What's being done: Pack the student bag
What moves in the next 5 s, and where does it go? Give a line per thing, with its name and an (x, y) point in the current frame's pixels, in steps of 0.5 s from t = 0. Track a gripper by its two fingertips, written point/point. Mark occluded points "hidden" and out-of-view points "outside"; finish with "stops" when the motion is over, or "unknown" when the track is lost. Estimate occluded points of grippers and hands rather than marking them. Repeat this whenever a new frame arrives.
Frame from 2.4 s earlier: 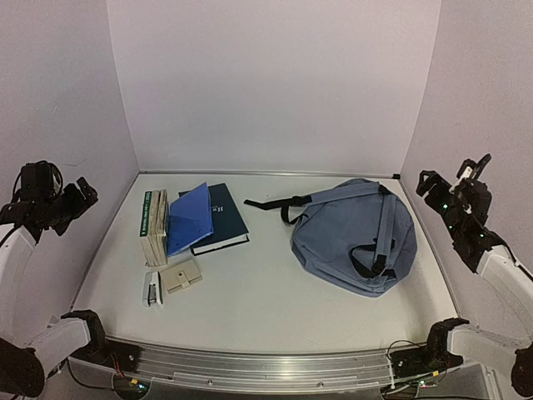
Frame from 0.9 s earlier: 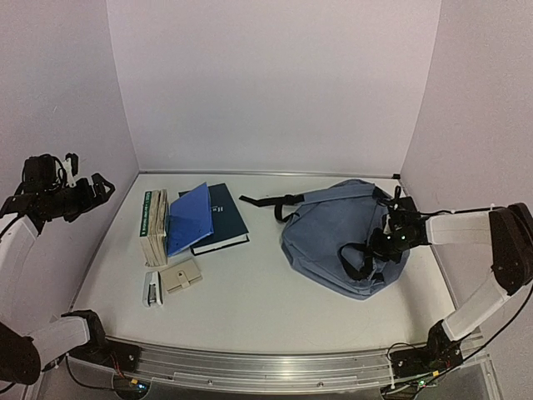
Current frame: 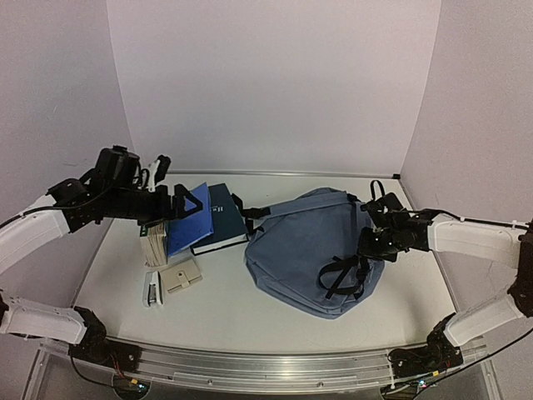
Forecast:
blue-gray backpack: (315, 252) (317, 252) (319, 252) (315, 245) (310, 236) (305, 230) stops
dark navy hardcover book: (213, 218) (213, 218) (213, 218) (213, 214) (213, 209) stops
bright blue notebook: (190, 219) (190, 219) (190, 219) (190, 216) (190, 211) stops
robot's left gripper: (176, 214)/(201, 206) (237, 266)/(262, 257) (262, 279)/(274, 274) (251, 235)/(252, 235) (252, 219)/(252, 219) (244, 228)/(244, 228) stops
robot's right gripper: (363, 250)/(365, 250) (368, 254)/(371, 255) (363, 253)/(365, 254) (361, 252)/(363, 253) (368, 258)/(373, 260) (355, 225)/(377, 234) (313, 241)/(335, 248) (318, 252)/(325, 254) (320, 225)/(323, 226) (288, 260)/(306, 270) (284, 246)/(296, 259)

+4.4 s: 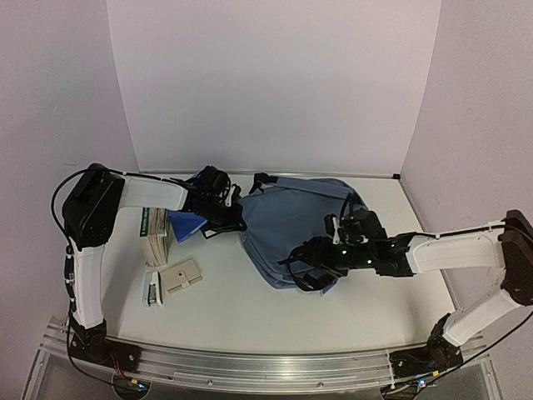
robot's left gripper: (244, 228)/(244, 228) (244, 228)/(245, 228) (244, 228)/(244, 228) (241, 219)/(242, 219) (246, 213)/(247, 212) (238, 208)/(254, 205) (240, 244)/(258, 237) (251, 238)/(263, 230) (252, 245)/(260, 240) (258, 244)/(258, 244) (259, 244)/(259, 244)
robot's right gripper: (296, 254)/(312, 263) (285, 250)/(299, 263) (288, 247)/(289, 248) (286, 233)/(286, 233) (264, 323)/(277, 316) (292, 239)/(317, 237) (308, 235)/(325, 231) (301, 238)/(312, 234) (305, 238)/(309, 237) (303, 240)/(304, 240) (274, 253)/(275, 252)

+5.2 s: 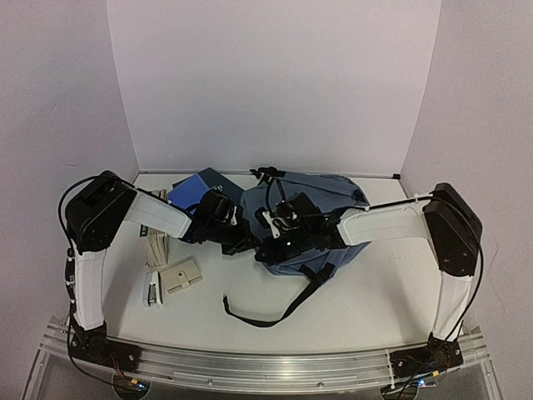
beige wallet: (181, 276) (181, 276) (181, 276) (181, 276) (180, 276) (179, 276) (179, 275) (192, 273) (204, 260) (217, 236) (218, 229)
robot's left gripper: (259, 244)/(259, 244) (244, 231)/(260, 223) (195, 192)/(218, 182) (187, 196)/(207, 190) (189, 199)/(208, 195) (187, 203)/(207, 200) (186, 203)/(206, 200) (185, 202)/(205, 201) (191, 199)/(201, 202) (199, 205)/(194, 210) (214, 225)/(203, 228)
robot's right gripper: (259, 257)/(260, 257) (254, 239)/(271, 235) (227, 264)/(241, 267) (207, 275)/(218, 278) (198, 274)/(206, 277) (195, 273)/(200, 276) (192, 273)/(195, 275) (198, 274)/(198, 274) (219, 235)/(220, 235) (231, 217)/(231, 217) (229, 214)/(229, 214)

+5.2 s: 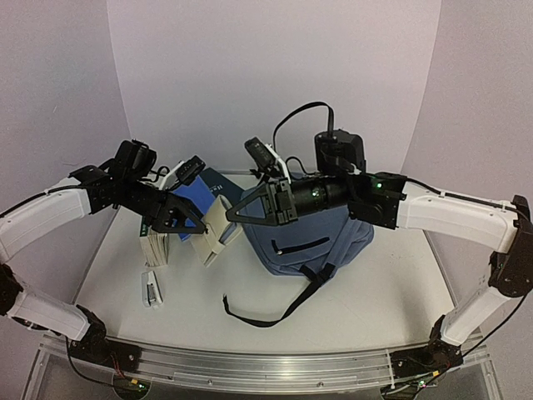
beige wallet: (216, 230) (213, 231) (212, 221) (215, 214) (228, 215) (284, 197) (321, 219) (354, 238) (352, 241) stops
robot's left gripper: (212, 228)/(205, 229) (207, 228)/(205, 228) (207, 217)/(206, 217) (209, 212)/(209, 212) (210, 217)/(210, 216) (225, 227)/(234, 230) (266, 230)/(287, 245) (277, 230)/(296, 250) (277, 234)/(289, 249) (278, 234)/(282, 239) (281, 228)/(281, 228)
robot's right gripper: (229, 215)/(229, 215) (235, 204)/(242, 206) (230, 212)/(247, 218) (222, 217)/(234, 222) (218, 216)/(220, 217) (286, 194)/(288, 196) (353, 216)/(355, 218) (358, 234)/(360, 236) (356, 238)/(358, 241) stops

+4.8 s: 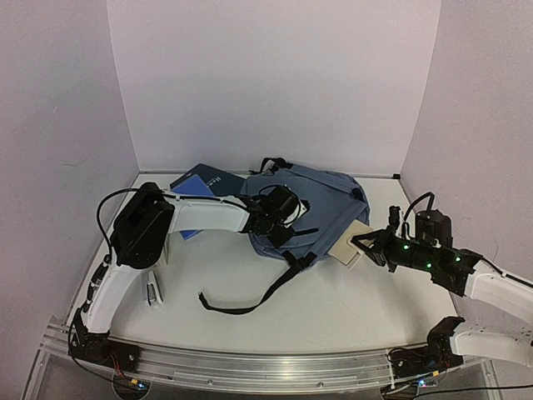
blue-gray backpack: (305, 213) (305, 214) (308, 227) (305, 236) (304, 235) (305, 233) (305, 230) (305, 225) (299, 216) (294, 212) (293, 211)
dark navy hardcover book: (212, 191) (212, 191) (212, 191) (212, 191) (212, 191) (212, 191) (212, 191) (212, 191) (208, 185) (205, 182) (203, 180)
robot's left gripper: (281, 230)/(281, 230) (275, 230)/(281, 237) (279, 251)/(285, 256) (281, 254)/(295, 266) (283, 250)/(299, 269) (283, 249)/(300, 269) (288, 254)/(295, 262) (292, 255)/(292, 255) (278, 241)/(278, 241) (267, 233)/(267, 233) (259, 222)/(260, 222)

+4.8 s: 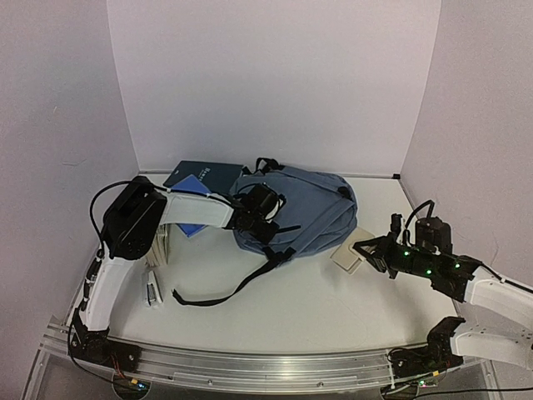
blue-gray backpack: (293, 212) (292, 211) (291, 211) (294, 212) (304, 241) (296, 249) (285, 253) stops
beige wallet: (353, 250) (352, 251) (354, 249) (354, 249) (350, 265) (348, 265) (347, 263) (348, 263) stops
robot's left gripper: (266, 231)/(266, 231) (253, 206)/(256, 206) (223, 218)/(239, 215) (242, 228)/(242, 228) (270, 278)/(270, 278) (283, 306)/(295, 309) (293, 249)/(323, 267) (279, 253)/(304, 272) (285, 258)/(310, 277) (286, 261)/(305, 275) (286, 262)/(305, 275)
robot's right gripper: (357, 247)/(358, 250) (357, 249)/(358, 251) (358, 247)/(359, 249) (358, 246)/(360, 249) (352, 262)/(355, 264) (348, 259)/(350, 261) (349, 258)/(351, 261) (351, 261)/(353, 263) stops

